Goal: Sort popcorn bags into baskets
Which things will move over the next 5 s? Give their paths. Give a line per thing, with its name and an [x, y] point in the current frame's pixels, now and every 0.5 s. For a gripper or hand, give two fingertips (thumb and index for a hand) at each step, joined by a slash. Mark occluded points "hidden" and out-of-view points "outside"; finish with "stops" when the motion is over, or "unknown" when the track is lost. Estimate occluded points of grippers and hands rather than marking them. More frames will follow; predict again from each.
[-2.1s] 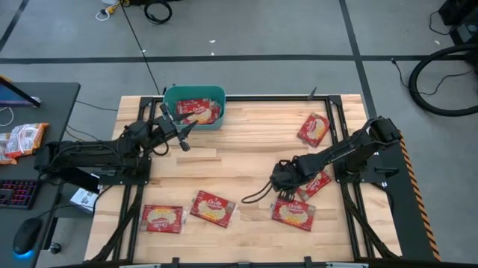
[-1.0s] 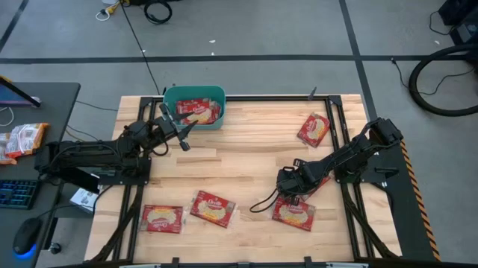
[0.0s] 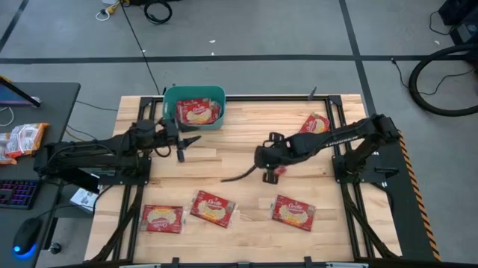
red popcorn bag: [277, 163] [255, 159] [235, 176] [235, 176] [235, 176] [235, 176] [234, 176] [233, 175] [234, 173] [235, 170] [235, 168]
robot's left gripper: [200, 129]/[202, 136] [213, 143]/[212, 151] [224, 153]/[222, 160] [218, 167]/[216, 176] [216, 171]/[215, 179] [214, 172]/[212, 181] [212, 173]/[211, 181] [212, 173]/[211, 181] [219, 165]/[218, 175] [224, 160]/[223, 172] [227, 162]/[225, 173]
robot's right gripper: [262, 160]/[262, 159] [248, 160]/[248, 160] [245, 158]/[245, 158] [256, 168]/[256, 165] [255, 171]/[257, 165] [254, 178]/[257, 173] [254, 174]/[255, 172] [252, 170]/[252, 170] [247, 164]/[247, 164] [240, 163]/[240, 163] [237, 161]/[237, 161]

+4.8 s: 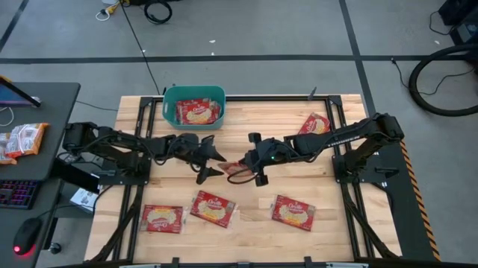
red popcorn bag: [235, 169] [233, 168] [231, 167] [225, 146] [212, 117] [201, 106] [192, 102] [192, 106] [184, 102] [188, 102] [193, 109]
robot's left gripper: [227, 162]/[225, 174] [227, 163]/[226, 169] [227, 165]/[226, 166] [220, 146]/[220, 148] [206, 114]/[207, 115] [190, 105]/[191, 106] [189, 107]/[190, 107] [188, 106]/[192, 107] [182, 95]/[188, 98] [191, 98]/[197, 102] [192, 101]/[198, 107]
robot's right gripper: [239, 162]/[239, 162] [235, 162]/[235, 162] [235, 163]/[235, 160] [251, 145]/[252, 138] [253, 150]/[254, 143] [252, 152]/[253, 145] stops

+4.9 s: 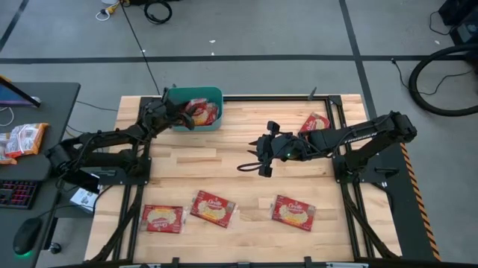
robot's left gripper: [191, 101]/[198, 106] [195, 102]/[202, 110] [186, 100]/[194, 111] [183, 107]/[191, 116] [181, 117]/[188, 124] [188, 114]/[194, 122] [182, 110]/[185, 119] [181, 108]/[178, 116] [186, 111]/[179, 118] [188, 110]/[182, 116] [193, 108]/[189, 113]
robot's right gripper: [248, 151]/[249, 144] [248, 151]/[249, 145] [248, 151]/[250, 145] [248, 152]/[249, 145] [248, 152]/[250, 146] [245, 147]/[246, 141] [246, 149]/[247, 143] [248, 157]/[248, 150] [248, 160]/[248, 154] stops

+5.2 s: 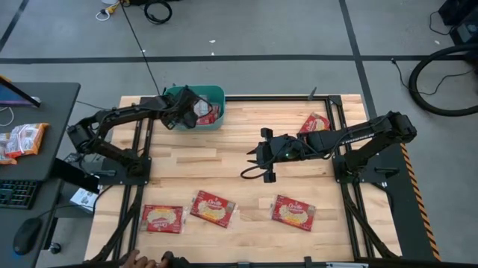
red popcorn bag: [195, 109] [195, 109] [195, 109] [195, 109] [190, 110] [186, 111] stops
hand on the left: [166, 260]/[153, 261] [174, 264]/[157, 258] [167, 261]/[154, 257] [158, 255]/[149, 255] [163, 261]/[154, 260] [156, 259]/[146, 261] [145, 253]/[135, 258] [144, 252]/[134, 258] outside outside outside
robot's left gripper: [190, 109]/[185, 114] [194, 117]/[188, 120] [194, 119]/[189, 122] [180, 110]/[177, 113] [192, 102]/[191, 105] [196, 116]/[196, 119] [171, 94]/[170, 97] [177, 99]/[177, 103] [183, 105]/[185, 108] [182, 108]/[189, 116] [187, 115]/[193, 124]

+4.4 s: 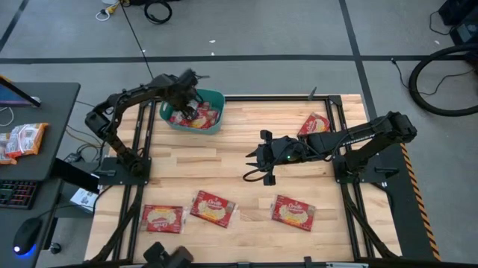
red popcorn bag: [294, 213] [294, 213] [294, 213] [294, 213] [294, 213] [294, 213] [294, 213] [294, 213] [294, 213] [286, 199] [275, 176]
robot's left gripper: [183, 110]/[189, 116] [187, 114]/[194, 123] [183, 112]/[186, 119] [184, 116]/[185, 118] [187, 106]/[190, 115] [197, 109]/[202, 116] [205, 116]/[209, 124] [211, 134]/[213, 142] [212, 160]/[209, 169] stops
robot's right gripper: [246, 164]/[246, 157] [246, 163]/[245, 157] [246, 164]/[245, 157] [246, 164]/[245, 157] [247, 163]/[247, 156] [261, 150]/[262, 144] [278, 138]/[280, 133] [271, 163]/[272, 157] [274, 202]/[273, 195] [283, 212]/[282, 205] [260, 167]/[260, 160]

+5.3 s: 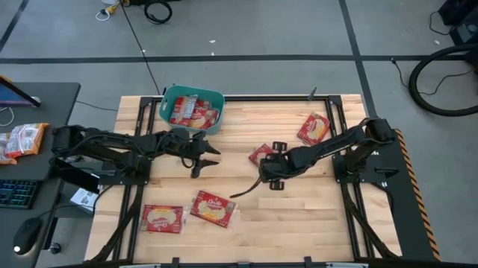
red popcorn bag: [267, 162] [268, 163] [268, 163] [268, 162] [269, 161] [260, 161] [251, 164] [247, 166] [245, 165] [242, 163] [235, 158]
robot's left gripper: [221, 154]/[220, 163] [233, 154]/[232, 163] [240, 154]/[239, 163] [246, 151]/[244, 159] [244, 154]/[242, 162] [238, 152]/[236, 161] [241, 159]/[238, 172] [235, 163]/[232, 176] [241, 157]/[241, 171] [241, 158]/[241, 165] [237, 158]/[237, 160]
robot's right gripper: [270, 168]/[270, 161] [283, 168]/[284, 162] [291, 169]/[292, 163] [289, 172]/[290, 165] [286, 172]/[286, 168] [276, 168]/[276, 168] [260, 160]/[260, 160] [262, 157]/[262, 157] [258, 159]/[258, 159] [253, 165]/[253, 165] [254, 163]/[255, 159]

